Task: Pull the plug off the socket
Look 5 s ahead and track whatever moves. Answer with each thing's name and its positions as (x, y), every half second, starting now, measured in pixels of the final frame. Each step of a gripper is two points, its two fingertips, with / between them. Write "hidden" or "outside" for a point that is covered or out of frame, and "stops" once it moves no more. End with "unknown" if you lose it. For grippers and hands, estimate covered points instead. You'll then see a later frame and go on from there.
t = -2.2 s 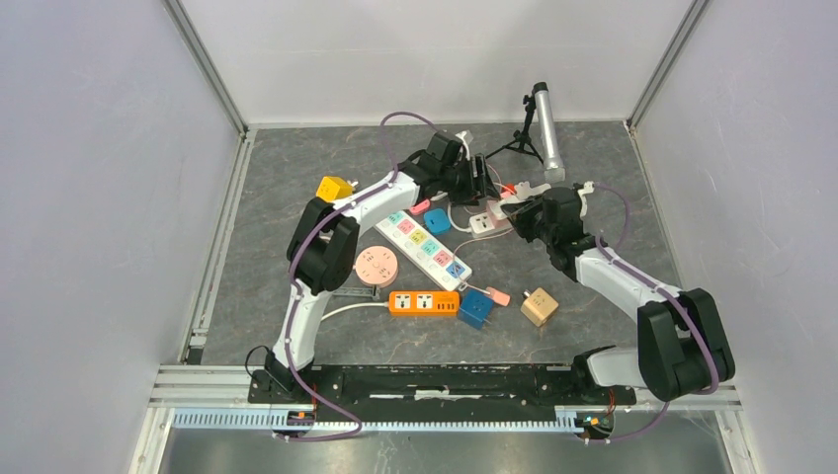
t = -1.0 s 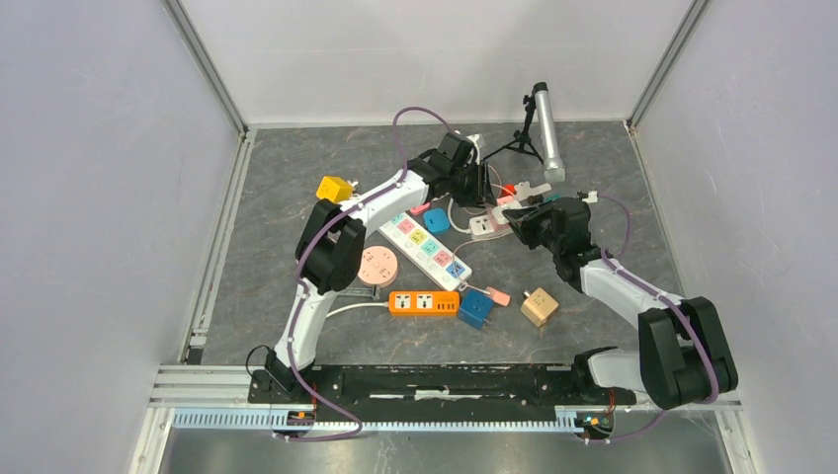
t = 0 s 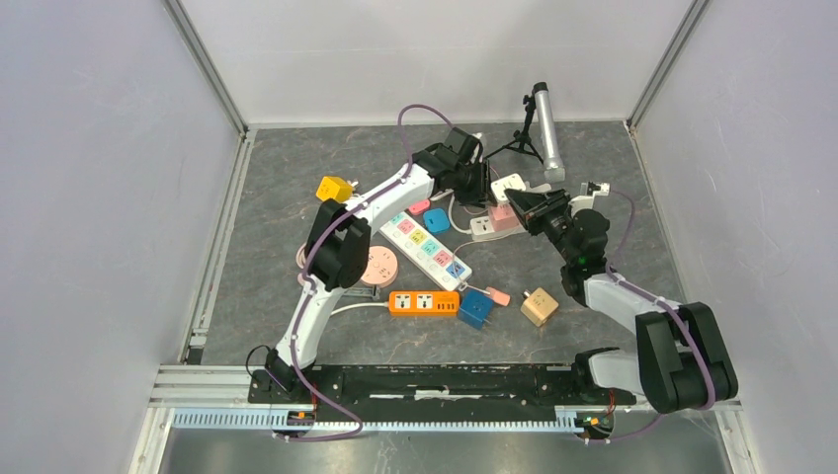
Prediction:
white square plug adapter: (508, 189) (529, 189) (560, 209) (567, 234) (558, 248) (554, 254) stops
robot's left gripper: (485, 207)/(495, 206) (484, 213)/(500, 212) (463, 206)/(489, 209) (408, 187)/(442, 189) (383, 177)/(414, 170) (398, 176)/(425, 169) (414, 194)/(441, 187) (422, 206)/(448, 199) (427, 209)/(452, 202) (445, 212)/(470, 206) (448, 223)/(473, 218)
robot's right gripper: (507, 192)/(507, 195) (525, 186)/(528, 188) (565, 212)/(569, 215) (560, 245)/(564, 247) (545, 250)/(566, 265) (547, 220)/(571, 228) (504, 204)/(531, 203) (484, 203)/(510, 200) (487, 205)/(515, 200) (486, 207)/(517, 199) (490, 218)/(521, 208)

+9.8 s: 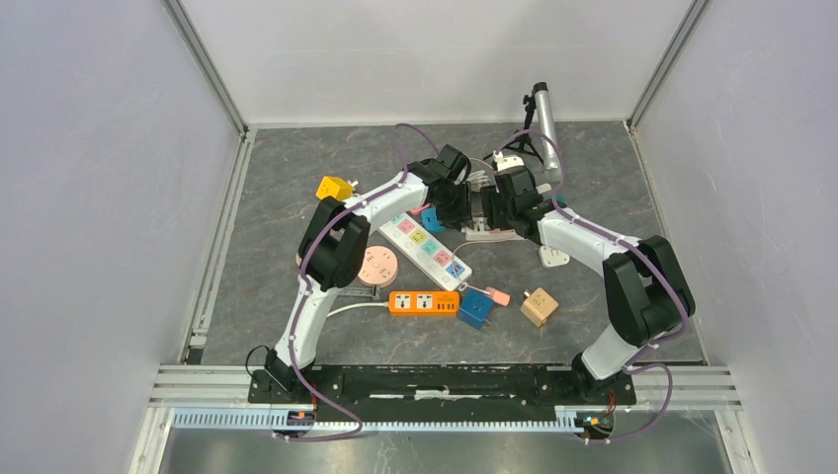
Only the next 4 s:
pink cube plug adapter: hidden hidden (494, 211) (490, 229) (499, 254) (514, 264) (507, 254) (500, 246) (500, 246)
robot's left gripper: (462, 230)/(472, 228) (463, 228)/(472, 227) (459, 227)/(473, 226) (438, 204)/(456, 203) (404, 202)/(432, 199) (362, 211)/(400, 204) (322, 231)/(360, 220) (319, 238)/(359, 229) (232, 206)/(273, 188)
robot's right gripper: (487, 219)/(510, 216) (476, 210)/(499, 206) (486, 207)/(509, 204) (474, 230)/(494, 227) (491, 253)/(512, 249) (505, 265)/(528, 261) (503, 263)/(534, 259) (537, 235)/(576, 237) (683, 192)/(734, 219)

